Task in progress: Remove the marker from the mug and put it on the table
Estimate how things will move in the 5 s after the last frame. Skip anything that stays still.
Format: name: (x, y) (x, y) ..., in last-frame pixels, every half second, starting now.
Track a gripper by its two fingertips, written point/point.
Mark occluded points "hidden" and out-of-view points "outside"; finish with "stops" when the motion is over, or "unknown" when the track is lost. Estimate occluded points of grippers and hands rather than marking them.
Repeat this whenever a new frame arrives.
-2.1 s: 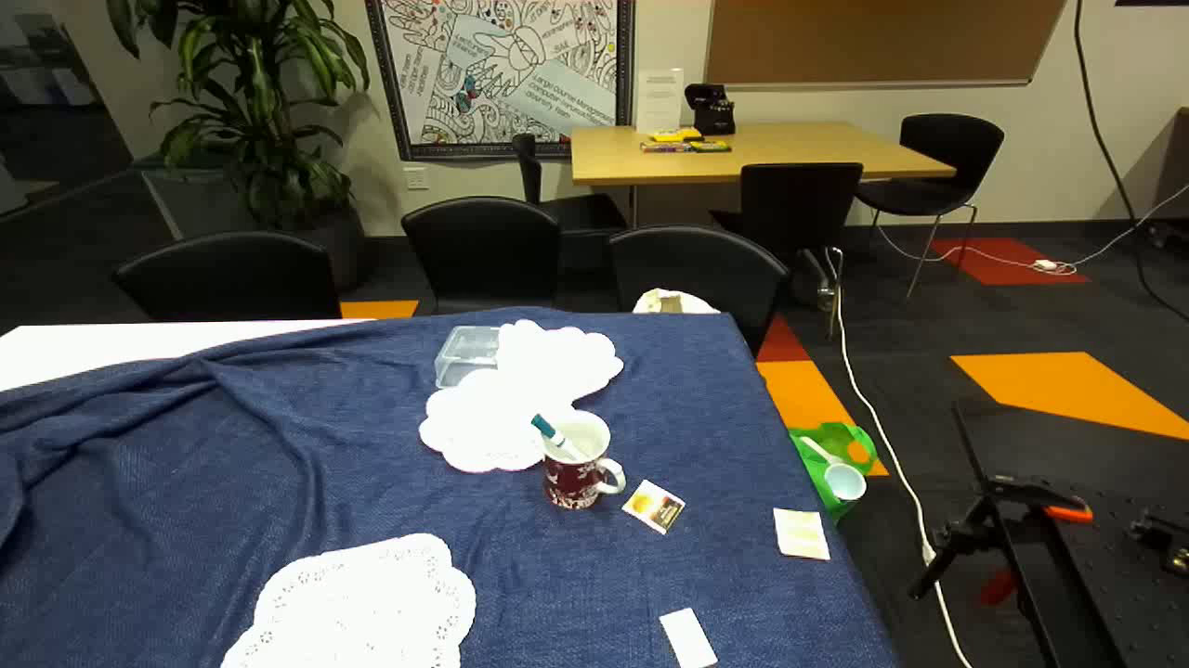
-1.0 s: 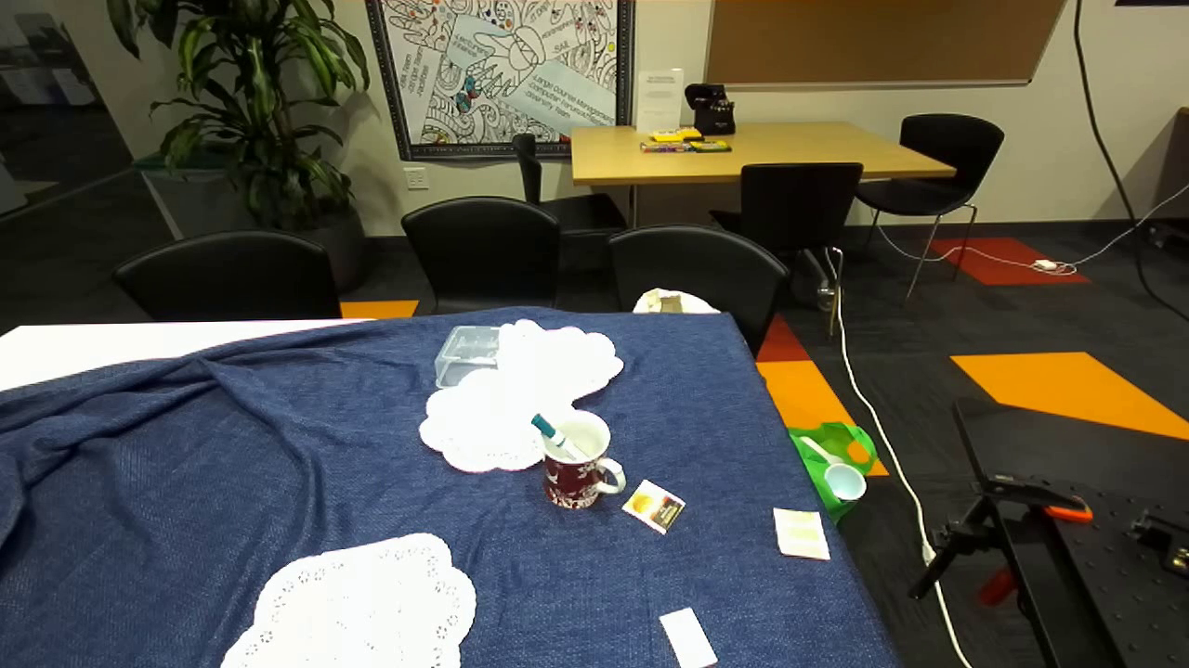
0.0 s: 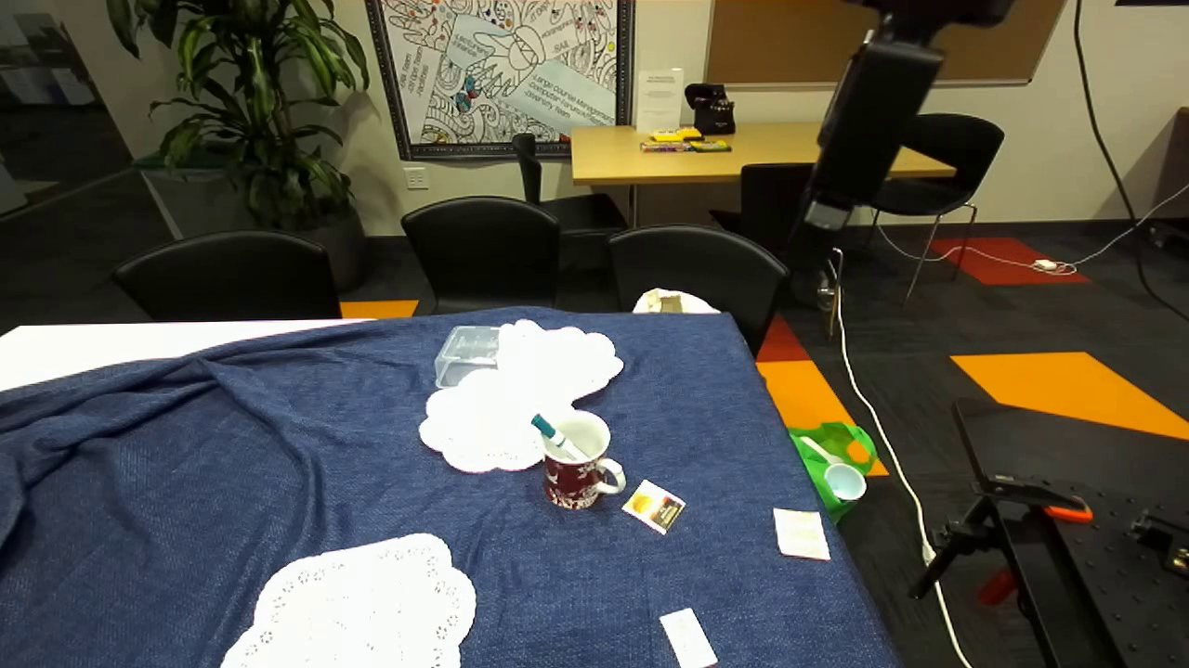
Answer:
gripper: (807, 209)/(796, 259) (737, 225)/(710, 275) (727, 231)/(698, 280) (701, 255)/(666, 303) (646, 276)/(611, 323) (628, 298)/(605, 346) (639, 312)/(624, 358) (639, 315)/(624, 362) (625, 347)/(614, 394) (619, 381)/(613, 430) (607, 405)/(603, 444)

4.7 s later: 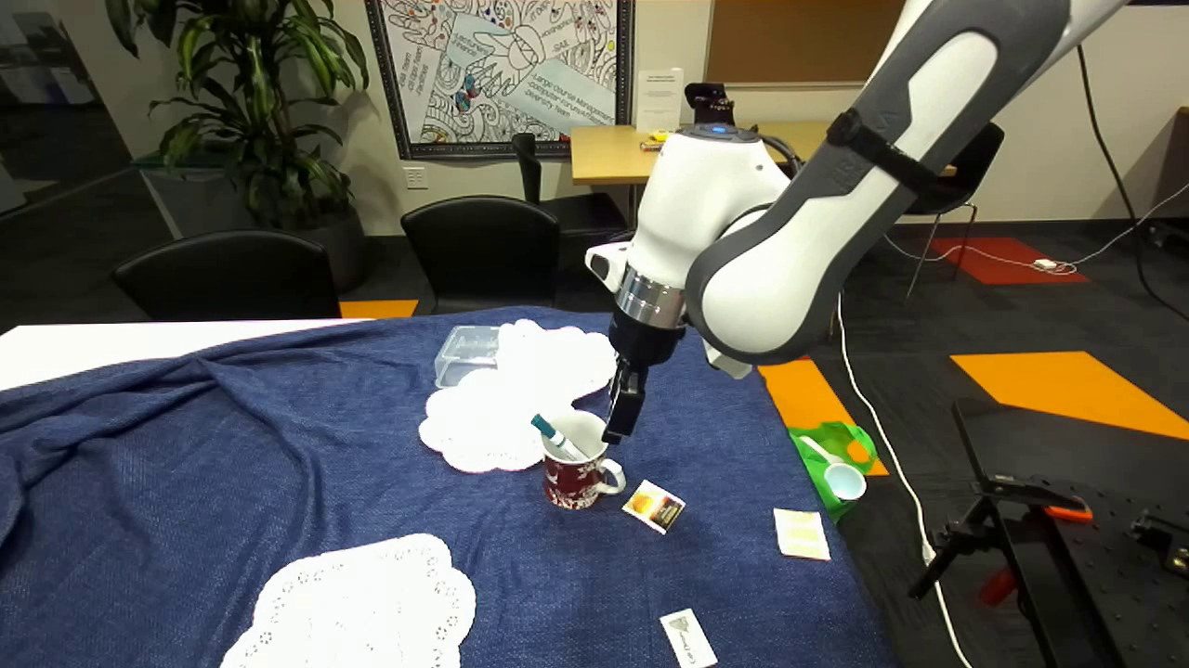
white marker with green cap: (567, 449) (567, 449) (567, 449) (567, 449) (567, 449) (567, 449) (567, 449) (564, 447) (554, 427) (540, 398) (533, 394)
gripper: (616, 388)/(610, 437) (602, 409)/(597, 445) (583, 420)/(577, 448) (572, 422)/(564, 448) (571, 419)/(563, 443) (571, 429)/(564, 449) (564, 438)/(559, 452) (561, 439)/(557, 450) (549, 421)/(545, 432) (536, 389)/(531, 400) (524, 381)/(519, 393)

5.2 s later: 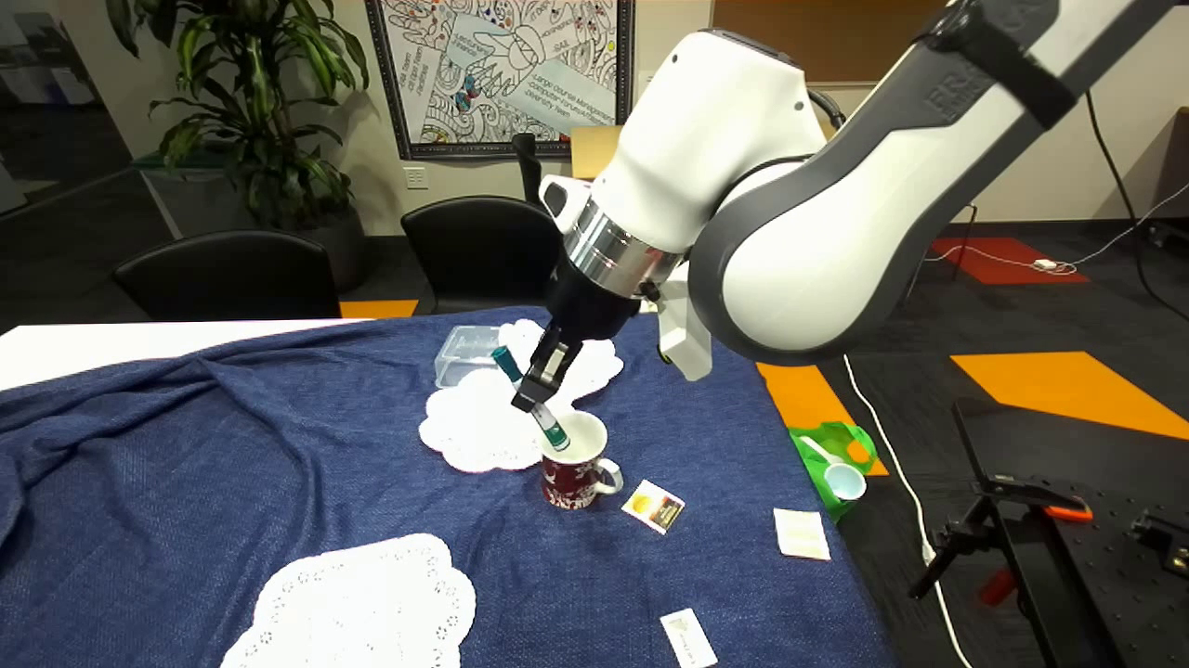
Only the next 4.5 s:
white marker with green cap: (531, 397) (529, 396) (528, 395) (517, 468) (528, 503) (553, 536) (576, 565) (575, 572) (573, 579) (572, 584)
gripper: (525, 389)/(520, 401) (531, 404)/(527, 416) (524, 386)/(516, 397) (513, 456)/(504, 470) (523, 488)/(515, 504) (542, 526)/(534, 542) (574, 549)/(566, 570) (572, 526)/(552, 593) (543, 477)/(512, 557) (559, 411)/(525, 485)

